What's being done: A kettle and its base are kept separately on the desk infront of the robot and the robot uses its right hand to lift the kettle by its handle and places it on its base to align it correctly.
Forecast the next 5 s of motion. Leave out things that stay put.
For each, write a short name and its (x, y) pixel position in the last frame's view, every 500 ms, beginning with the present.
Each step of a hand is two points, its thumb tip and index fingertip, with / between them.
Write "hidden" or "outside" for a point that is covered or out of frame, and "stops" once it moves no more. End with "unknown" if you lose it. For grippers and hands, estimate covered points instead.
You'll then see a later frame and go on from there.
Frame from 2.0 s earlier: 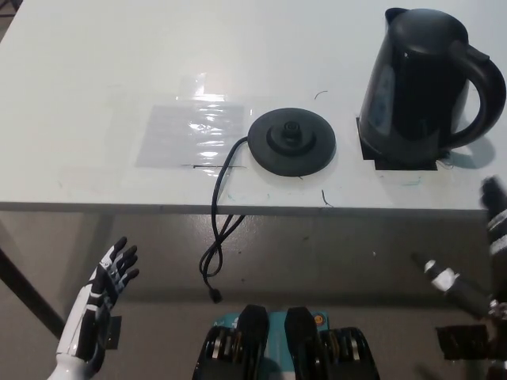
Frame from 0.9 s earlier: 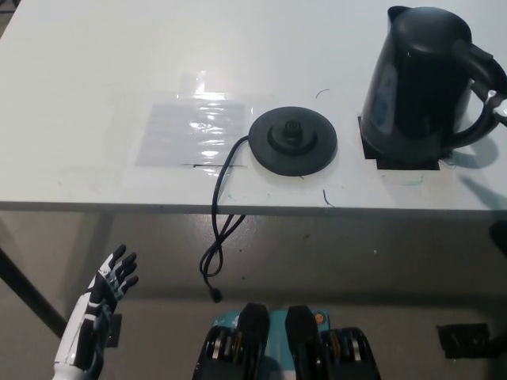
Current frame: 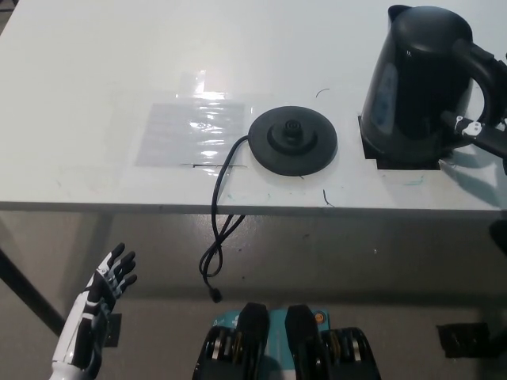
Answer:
black electric kettle: (425, 88) (425, 88) (412, 83) (414, 83) (404, 70) (392, 54) (356, 43) (315, 42) (303, 53) (306, 57) (310, 58)
left robot hand: (98, 274)/(122, 245) (96, 272)/(120, 243) (96, 267)/(120, 238) (95, 264)/(120, 235) (96, 265)/(120, 237) (96, 266)/(120, 237) (96, 266)/(120, 237) (96, 266)/(120, 237) (96, 266)/(120, 237) (96, 265)/(120, 237) (98, 262)/(122, 235)
right robot hand: (444, 116)/(505, 55) (446, 101)/(502, 46) (459, 79)/(480, 41) (464, 85)/(480, 40) (478, 63)/(491, 35) (471, 46)/(483, 16) (432, 29)/(444, 2) (387, 22)/(398, 0) (373, 28)/(384, 0) (374, 32)/(388, 0) (378, 33)/(391, 0)

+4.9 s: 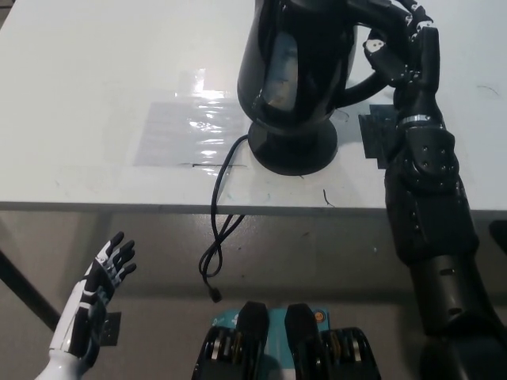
black electric kettle: (307, 57) (316, 62) (311, 67) (306, 72) (309, 78) (312, 83) (310, 83) (305, 82) (300, 82) (295, 84) (297, 88)
right robot hand: (375, 32)/(390, 0) (383, 37)/(393, 1) (375, 42)/(383, 5) (368, 48)/(374, 10) (368, 56)/(373, 19) (369, 62)/(372, 27) (367, 63)/(370, 31) (361, 63)/(366, 28) (355, 61)/(360, 27) (349, 61)/(354, 26) (343, 73)/(367, 32)

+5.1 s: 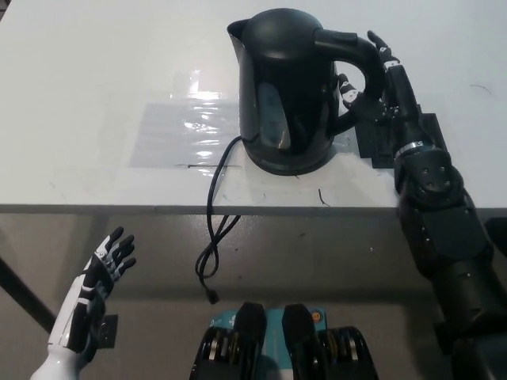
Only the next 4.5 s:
left robot hand: (96, 256)/(120, 229) (96, 256)/(120, 228) (94, 256)/(119, 228) (93, 255)/(118, 228) (91, 255)/(116, 227) (90, 254)/(115, 226) (90, 255)/(115, 227) (90, 256)/(115, 228) (91, 260)/(116, 233) (91, 272)/(116, 244)
right robot hand: (341, 77)/(370, 33) (335, 82)/(353, 36) (337, 74)/(355, 28) (345, 73)/(360, 26) (367, 77)/(379, 28) (390, 81)/(397, 31) (391, 82)/(396, 36) outside (462, 272)/(505, 198) (404, 322)/(449, 237)

